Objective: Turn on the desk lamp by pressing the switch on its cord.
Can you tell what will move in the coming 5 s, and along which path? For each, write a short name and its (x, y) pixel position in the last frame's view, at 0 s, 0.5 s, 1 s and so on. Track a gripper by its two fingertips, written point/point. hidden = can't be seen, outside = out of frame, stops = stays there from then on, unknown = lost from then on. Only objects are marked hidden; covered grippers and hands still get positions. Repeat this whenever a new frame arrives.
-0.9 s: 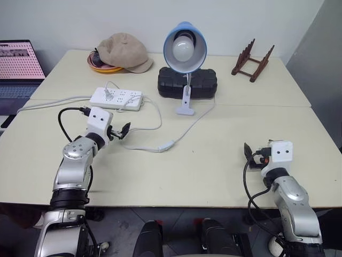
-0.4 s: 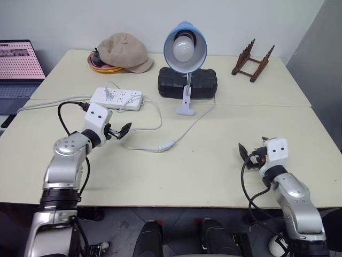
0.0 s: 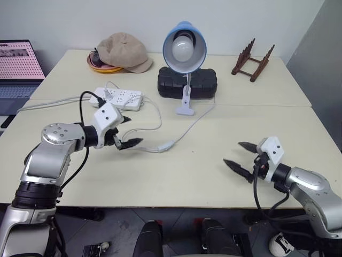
white inline cord switch: (166, 146) (166, 146) (166, 146) (170, 143) (184, 136) (197, 139) (198, 138) (200, 137) (201, 138) (199, 136) (185, 132)
left gripper: (143, 139)/(131, 119) (166, 158)/(161, 138) (164, 157)/(162, 141) (167, 149)/(166, 145) (185, 145)/(183, 143) (199, 148)/(197, 147) (199, 148)/(197, 147) (200, 149)/(198, 148) (201, 151)/(199, 149) (199, 148)/(197, 147) (186, 141)/(184, 138)
right gripper: (223, 160)/(238, 143) (211, 176)/(223, 157) (213, 179)/(226, 160) (211, 172)/(223, 156) (204, 151)/(211, 149) (200, 131)/(202, 143) (193, 135)/(197, 144) (191, 137)/(195, 144) (192, 140)/(195, 143) (201, 141)/(203, 143) (217, 168)/(229, 150)

